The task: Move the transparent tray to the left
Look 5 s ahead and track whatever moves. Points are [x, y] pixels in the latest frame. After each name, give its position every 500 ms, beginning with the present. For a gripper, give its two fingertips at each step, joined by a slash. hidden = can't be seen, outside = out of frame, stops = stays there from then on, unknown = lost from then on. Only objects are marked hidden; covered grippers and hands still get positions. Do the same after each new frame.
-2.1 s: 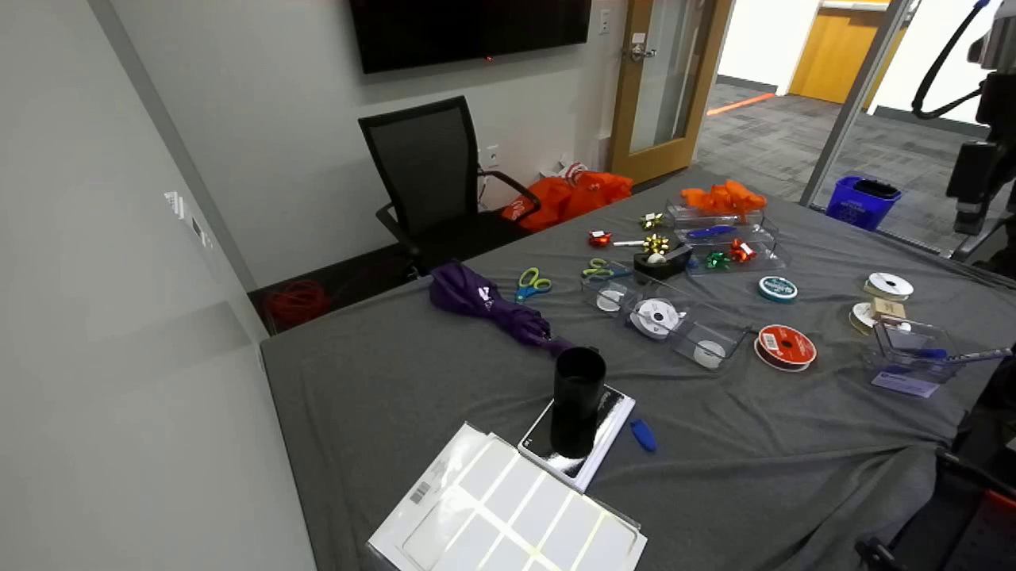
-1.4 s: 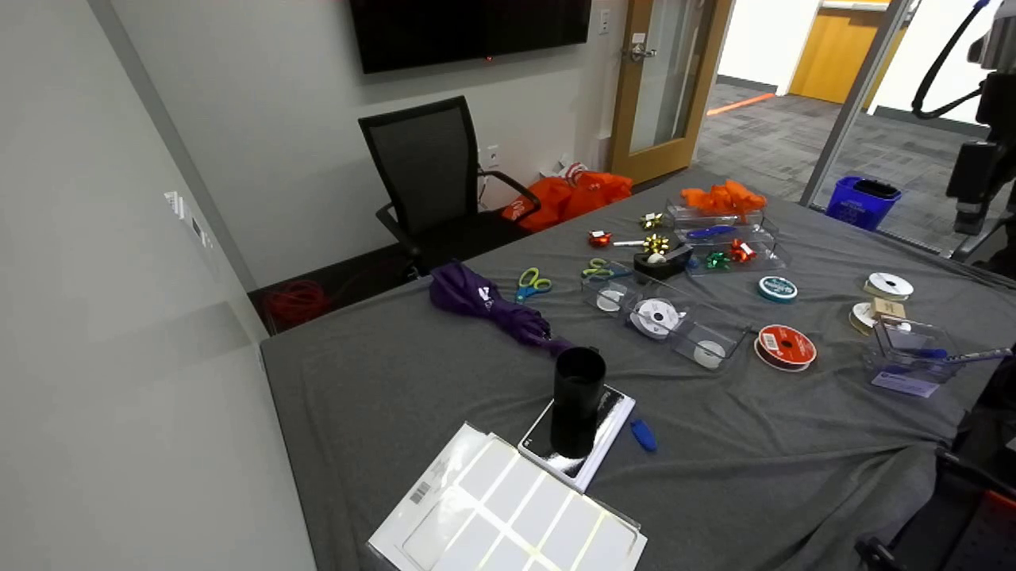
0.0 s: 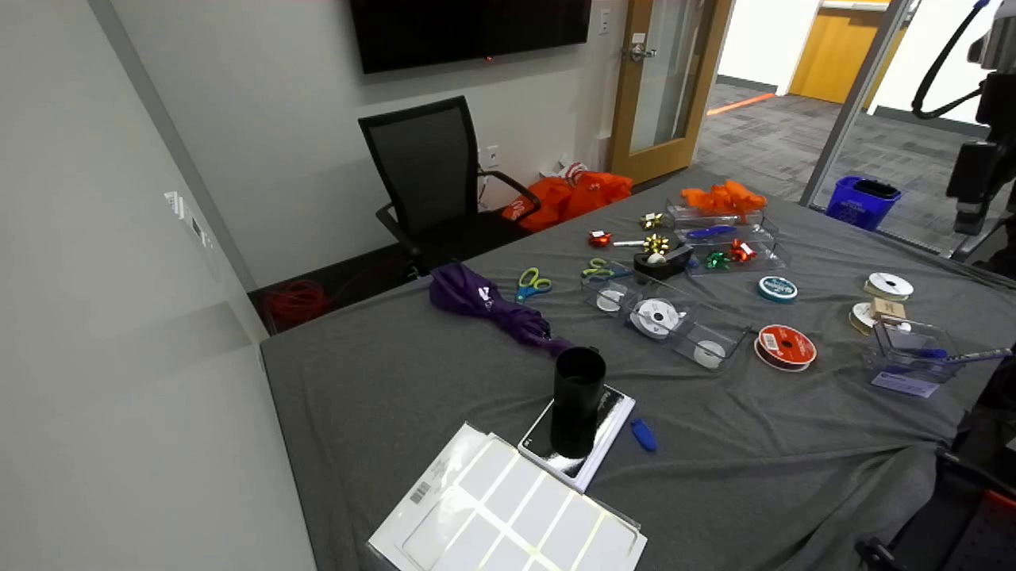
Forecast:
gripper: [1014, 213]/[969, 231] [1014, 213]/[969, 231] [1014, 213]/[969, 231] [1014, 213]/[969, 231] [1014, 213]/[969, 231] [1014, 213]/[969, 231] [1008, 218]/[957, 234] [962, 237]/[895, 240] [885, 242]/[809, 234] [826, 254]/[756, 241] [799, 279]/[740, 263]

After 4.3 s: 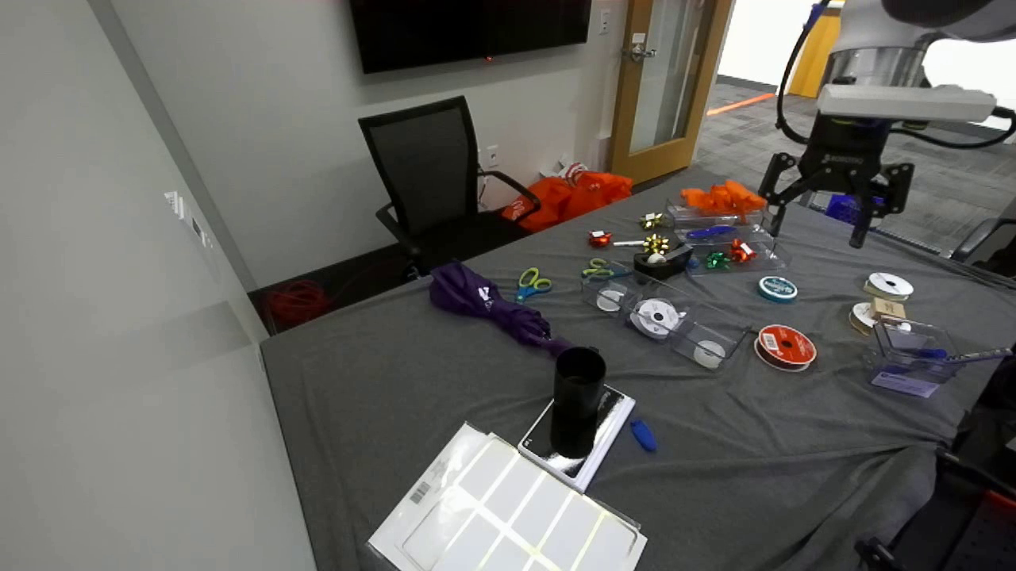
transparent tray with white ribbon spools: [662, 317] [662, 317] [662, 317] [662, 317] [662, 317] [662, 317] [662, 317] [655, 313] [644, 323] [641, 350] [652, 371]
gripper: [852, 245]/[778, 235] [805, 268]/[742, 252] [803, 291]/[746, 277] [811, 298]/[755, 287] [792, 318]/[739, 304] [767, 358]/[720, 342] [749, 354]/[727, 345] [730, 345]/[727, 343] [721, 357]/[718, 356] [726, 387]/[722, 385] [742, 424]/[738, 422]

